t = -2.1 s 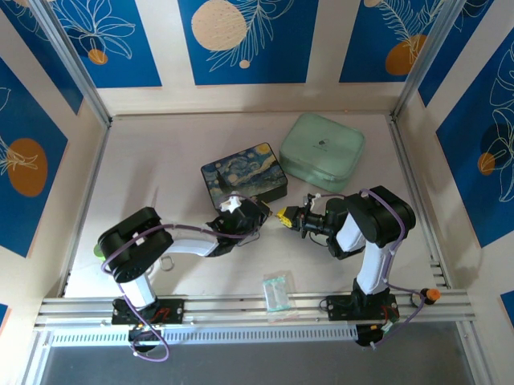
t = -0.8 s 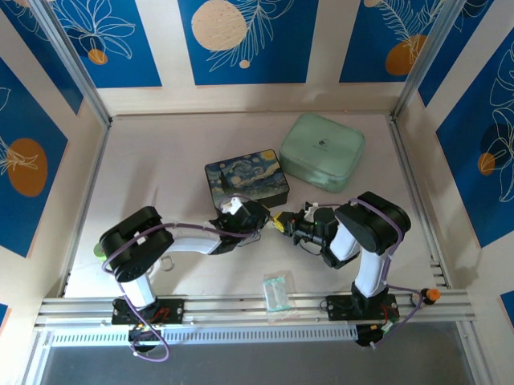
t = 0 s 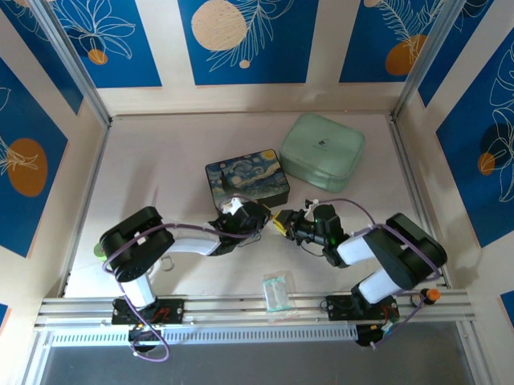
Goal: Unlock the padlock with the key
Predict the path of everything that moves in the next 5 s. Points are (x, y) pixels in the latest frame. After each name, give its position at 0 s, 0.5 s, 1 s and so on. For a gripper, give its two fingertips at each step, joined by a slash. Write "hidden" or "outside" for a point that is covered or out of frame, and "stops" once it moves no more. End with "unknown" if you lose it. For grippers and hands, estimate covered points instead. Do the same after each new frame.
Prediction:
Starry Night tin box: (247, 182) (249, 182) (252, 184) (256, 187) (256, 188) stops
brass padlock: (264, 213) (265, 214) (265, 218) (265, 222) (264, 223) (263, 225) (261, 226) (259, 226) stops
small key: (275, 220) (275, 221) (274, 226) (273, 230) (272, 231) (271, 233) (270, 234) (268, 234) stops
robot's left gripper: (266, 213)/(267, 212) (267, 214)/(267, 213) (267, 217)/(268, 216) (267, 221)/(268, 220) (267, 222)/(268, 221) (265, 224)/(266, 223) (264, 224)/(265, 222) (263, 224)/(264, 223) (261, 226)/(262, 225) stops
robot's right gripper: (274, 216)/(276, 221) (276, 212)/(290, 223) (278, 231)/(300, 228) (281, 236)/(295, 230) (273, 238)/(281, 232) (271, 231)/(274, 229) (271, 231)/(274, 229) (270, 231)/(274, 229) (269, 233)/(275, 231) (269, 229)/(281, 228) (271, 227)/(285, 225)

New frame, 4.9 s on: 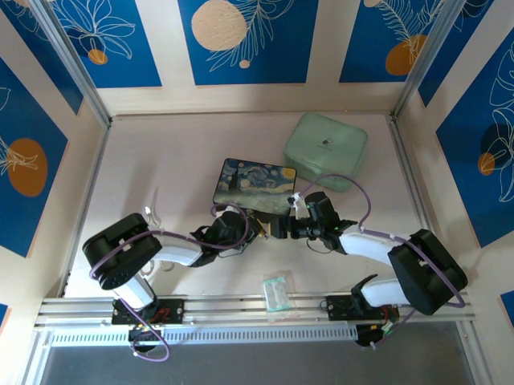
Starry Night tin box: (255, 192) (256, 192) (256, 192) (252, 191) (249, 190) (248, 190) stops
brass padlock: (259, 229) (255, 230) (253, 230) (249, 230) (245, 230) (244, 230) hidden hidden hidden hidden hidden
small key: (267, 237) (260, 241) (256, 242) (252, 243) (248, 243) (247, 243) hidden hidden hidden hidden hidden
robot's left gripper: (260, 228)/(261, 227) (255, 229)/(257, 228) (251, 230)/(254, 229) (244, 229)/(248, 228) (242, 229)/(247, 228) (240, 230)/(243, 230) (233, 230)/(240, 231) (231, 233)/(238, 235) (231, 238)/(241, 240) (235, 240)/(246, 243) (227, 233)/(249, 238)
robot's right gripper: (270, 227)/(284, 225) (279, 225)/(294, 223) (274, 228)/(289, 226) (273, 228)/(288, 227) (273, 228)/(288, 227) (273, 228)/(288, 228) (274, 230)/(288, 229) stops

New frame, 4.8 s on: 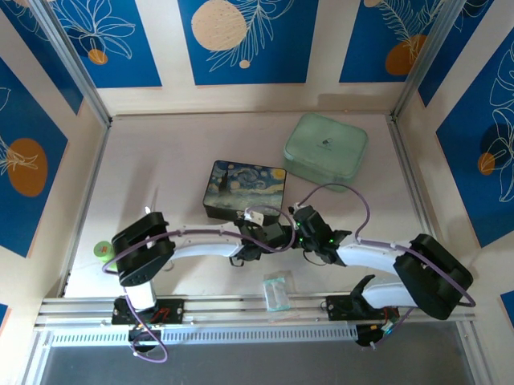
brass padlock: hidden (239, 232) (239, 232) hidden (239, 232) (240, 231) (245, 230) (247, 230) (248, 230) (250, 228) (251, 226)
small key: hidden (238, 245) hidden hidden (236, 245) (239, 245) (243, 245) (245, 244) (245, 243) (247, 240) (248, 237)
robot's left gripper: (236, 240)/(248, 243) (203, 222)/(233, 221) (195, 222)/(223, 218) (195, 225)/(222, 222) (194, 226)/(222, 222) (198, 205)/(227, 210) (223, 190)/(236, 211) (230, 200)/(235, 213) (231, 205)/(236, 215) stops
robot's right gripper: (273, 233)/(291, 232) (259, 236)/(280, 234) (240, 237)/(257, 236) (238, 237)/(253, 236) (237, 235)/(246, 235) (240, 235)/(243, 234) (246, 233)/(248, 233) (248, 233)/(250, 233) (249, 231)/(250, 231) (252, 229)/(253, 230) (253, 225)/(255, 226)

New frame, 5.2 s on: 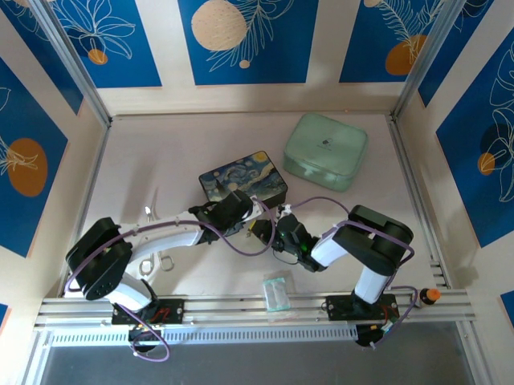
Starry Night tin box: (243, 187) (242, 186) (242, 185) (240, 184) (239, 184) (237, 183) (236, 182) (234, 182) (229, 182) stops
brass padlock: (251, 225) (251, 223) (251, 221) (252, 220) (253, 218) (255, 216) (259, 211) (267, 209) (275, 218) (280, 226) (286, 232)
small key: (248, 235) (249, 233) (249, 232) (250, 229) (250, 227) (251, 225) (255, 220) (261, 218) (269, 227) (278, 236) (286, 243)
robot's left gripper: (232, 207)/(237, 217) (232, 207)/(237, 217) (233, 207)/(237, 216) (233, 207)/(238, 216) (234, 206)/(239, 216) (236, 207)/(240, 216) (236, 207)/(241, 216) (229, 204)/(236, 217) (215, 199)/(231, 217) (211, 197)/(229, 214) (202, 198)/(226, 211)
robot's right gripper: (254, 224)/(255, 225) (254, 222)/(256, 223) (255, 221)/(257, 222) (256, 217)/(258, 219) (258, 216)/(259, 217) (260, 212)/(261, 214) (270, 199)/(271, 201) (269, 204)/(270, 205) (271, 218)/(273, 220) (274, 232)/(276, 233) (288, 235)/(290, 236)

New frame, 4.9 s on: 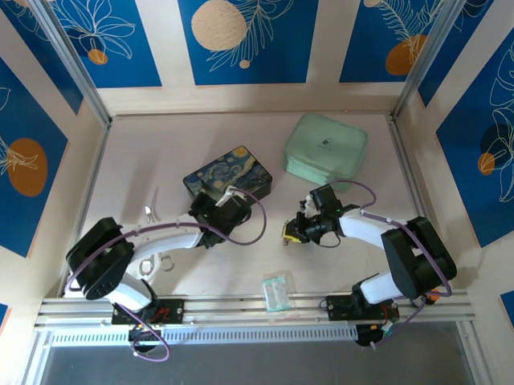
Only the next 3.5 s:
Starry Night tin box: (227, 181) (222, 179) (216, 177) (212, 175) (212, 172) (212, 172) (211, 169) (214, 166)
brass padlock: (285, 232) (290, 234) (295, 235) (299, 237) stops
small key: (285, 243) (290, 245) (295, 248) (300, 249) stops
robot's left gripper: (203, 198)/(226, 212) (196, 202)/(222, 213) (173, 205)/(201, 208) (161, 200)/(189, 199) (155, 194)/(184, 190) (143, 195)/(173, 195) (140, 189)/(169, 187) (146, 184)/(174, 183)
robot's right gripper: (286, 235)/(288, 236) (296, 240)/(301, 242) (300, 238)/(307, 239) (301, 232)/(315, 234) (310, 201)/(333, 204) (346, 192)/(368, 197) (337, 182)/(359, 184) (330, 178)/(356, 180)

